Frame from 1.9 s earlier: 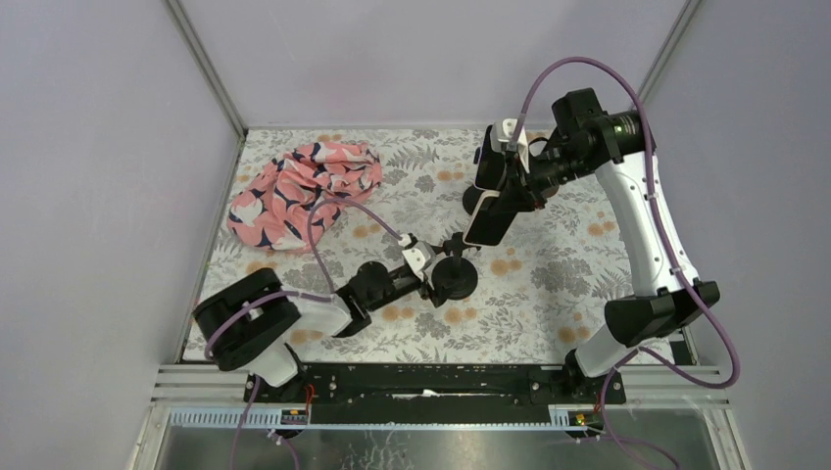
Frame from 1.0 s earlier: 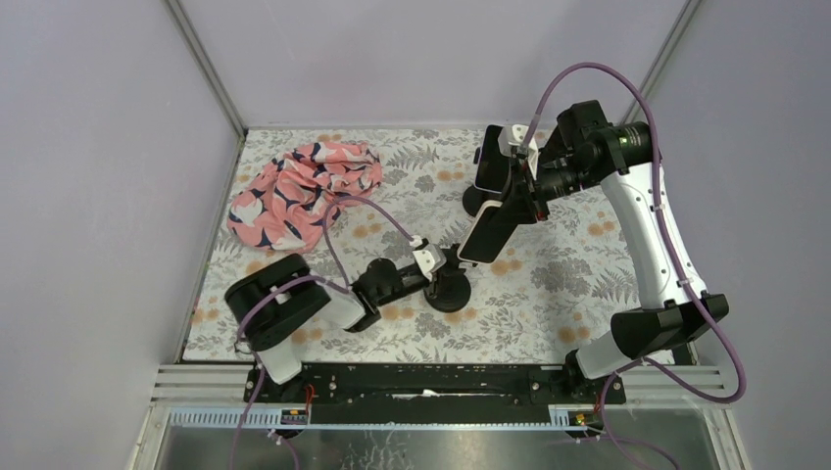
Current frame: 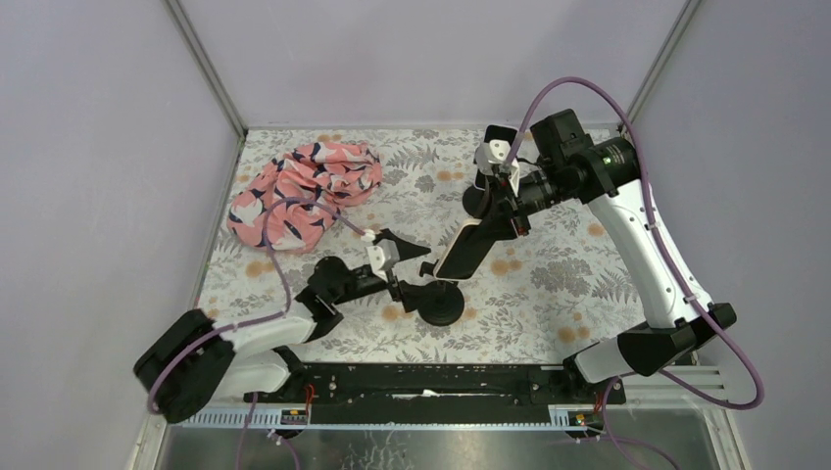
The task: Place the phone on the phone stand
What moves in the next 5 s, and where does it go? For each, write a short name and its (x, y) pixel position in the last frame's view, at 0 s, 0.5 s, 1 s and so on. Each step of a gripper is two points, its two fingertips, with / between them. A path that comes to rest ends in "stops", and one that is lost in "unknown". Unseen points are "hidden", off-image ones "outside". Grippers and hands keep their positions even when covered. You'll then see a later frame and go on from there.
black phone with cream case: (465, 249) (454, 255) (444, 266) (442, 274) (439, 281) (448, 293) (464, 302) (471, 306) (471, 306) (465, 295) (456, 280)
robot's left gripper: (432, 250)/(445, 284) (383, 248)/(404, 275) (376, 244)/(398, 258) (382, 251)/(402, 265) (389, 255)/(408, 271) (400, 260)/(419, 278) (410, 276)/(426, 289) (413, 273)/(429, 286) (413, 267)/(429, 278) (421, 266)/(430, 273) (425, 268)/(428, 270)
robot's right gripper: (466, 240)/(465, 236) (460, 235)/(459, 230) (442, 255)/(440, 251) (438, 272)/(436, 268) (439, 277)/(436, 273) (448, 292)/(445, 288) (471, 305)/(468, 301) (474, 304)/(471, 299) (474, 304)/(471, 299) (474, 304)/(472, 299) (464, 284)/(462, 279)

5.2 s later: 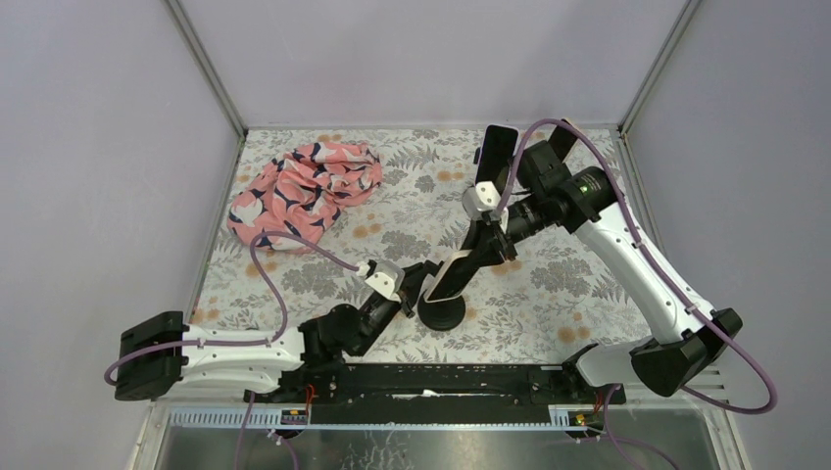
black phone with cream case: (453, 274) (447, 287) (440, 300) (441, 299) (443, 297) (443, 296) (443, 294) (443, 290) (441, 286) (437, 281) (436, 279)
robot's right gripper: (455, 268)/(453, 263) (439, 277)/(436, 272) (440, 298)/(436, 294) (439, 292)/(437, 288) (442, 292)/(440, 287) (451, 286)/(450, 282) (451, 285)/(449, 280) (449, 285)/(447, 280) (444, 281)/(443, 276) (445, 276)/(445, 271) (444, 273)/(444, 268)

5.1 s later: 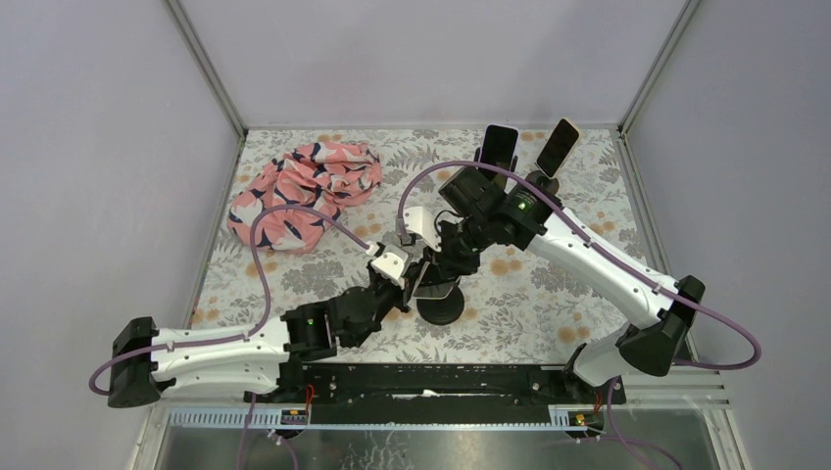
black phone with cream case: (436, 279) (435, 279) (435, 278) (435, 277) (436, 274) (437, 272) (436, 270) (436, 269) (436, 268) (436, 267) (452, 253)
robot's right gripper: (444, 272)/(445, 268) (444, 273)/(444, 268) (447, 271)/(448, 267) (449, 271)/(449, 266) (451, 271)/(452, 267) (455, 267)/(456, 263) (455, 266)/(456, 262) (456, 266)/(457, 262) (457, 266)/(458, 262) (458, 266)/(458, 262) (488, 235)/(490, 231)

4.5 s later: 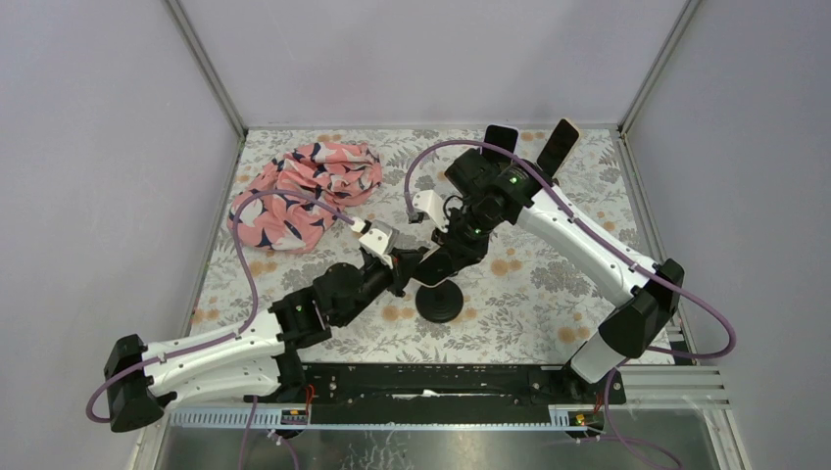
black phone with cream case: (436, 266) (453, 251) (467, 239) (467, 240) (467, 241) (467, 243) (467, 246) (469, 252) (472, 258) (473, 264) (471, 267)
black round-base phone stand: (439, 288) (451, 280) (461, 274) (462, 276) (463, 278) (464, 279) (465, 283) (468, 285) (470, 288) (470, 292) (470, 296)
robot's left gripper: (422, 256)/(423, 257) (424, 268)/(424, 268) (417, 275)/(419, 276) (422, 283)/(437, 294) (438, 285)/(457, 300) (462, 287)/(475, 300) (457, 298)/(469, 310) (448, 302)/(461, 314) (437, 310)/(450, 322) (436, 294)/(450, 307) (451, 303)/(463, 314)
robot's right gripper: (458, 265)/(459, 261) (489, 236)/(491, 233) (488, 246)/(490, 242) (488, 246)/(489, 241) (489, 246)/(490, 242) (488, 248)/(489, 244) (488, 249)/(489, 245) (487, 255)/(488, 251) (491, 258)/(492, 253) (495, 269)/(495, 265) (490, 267)/(491, 263)

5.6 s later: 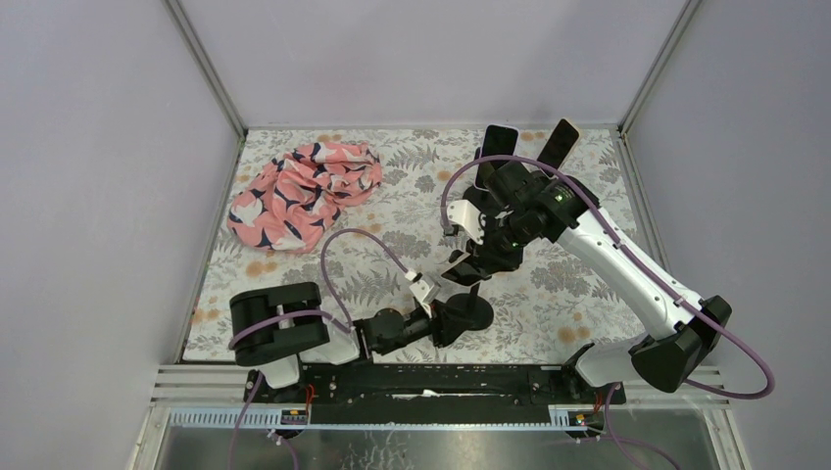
black phone with cream case: (469, 270) (471, 275) (476, 277) (478, 279) (478, 283) stops
robot's left gripper: (466, 312)/(474, 320) (469, 317)/(473, 321) (458, 327)/(461, 329) (450, 329)/(453, 330) (459, 323)/(464, 328) (438, 267)/(453, 288) (458, 256)/(466, 287) (467, 264)/(470, 295) (469, 267)/(471, 289) (472, 269)/(473, 278) (473, 269)/(474, 277)
robot's right gripper: (488, 270)/(488, 266) (489, 275)/(489, 270) (498, 278)/(498, 273) (496, 279)/(497, 274) (498, 283)/(499, 279) (499, 283)/(499, 279) (499, 284)/(499, 279) (499, 284)/(499, 279) stops

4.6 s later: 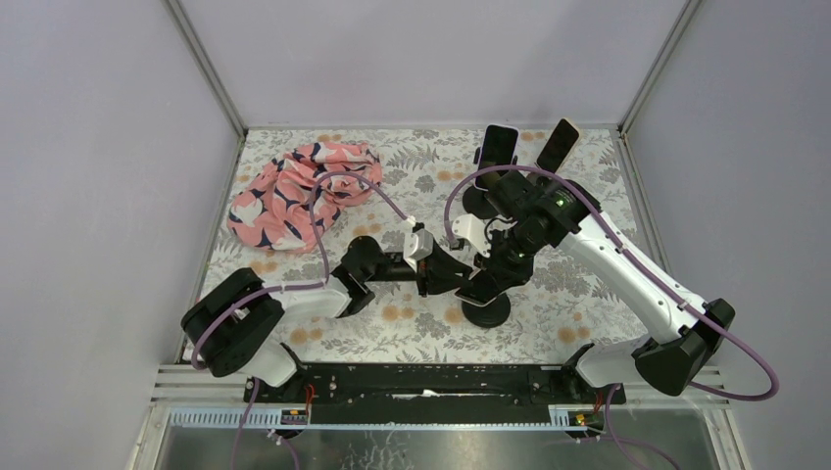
black phone with cream case: (482, 286) (483, 284) (484, 281) (475, 271) (467, 265) (471, 270) (478, 275) (481, 280) (484, 273) (485, 267) (483, 258)
black round-base phone stand: (486, 299) (487, 297) (491, 295) (478, 291) (463, 289) (467, 289) (471, 287) (473, 287) (474, 283) (474, 278) (475, 273)
robot's left gripper: (474, 271)/(474, 279) (473, 269)/(475, 276) (471, 270)/(473, 277) (457, 263)/(460, 270) (447, 264)/(451, 270) (453, 266)/(457, 273) (459, 272)/(462, 278) (461, 275)/(464, 280) (463, 271)/(466, 274) (464, 264)/(468, 266) (464, 259)/(467, 261)
robot's right gripper: (501, 287)/(502, 282) (497, 298)/(500, 276) (502, 261)/(513, 222) (529, 239)/(539, 231) (501, 260)/(502, 260) (476, 284)/(477, 284) (474, 298)/(475, 299) (474, 299)/(475, 299) (474, 297)/(475, 298) (477, 289)/(479, 290) (483, 270)/(486, 272)

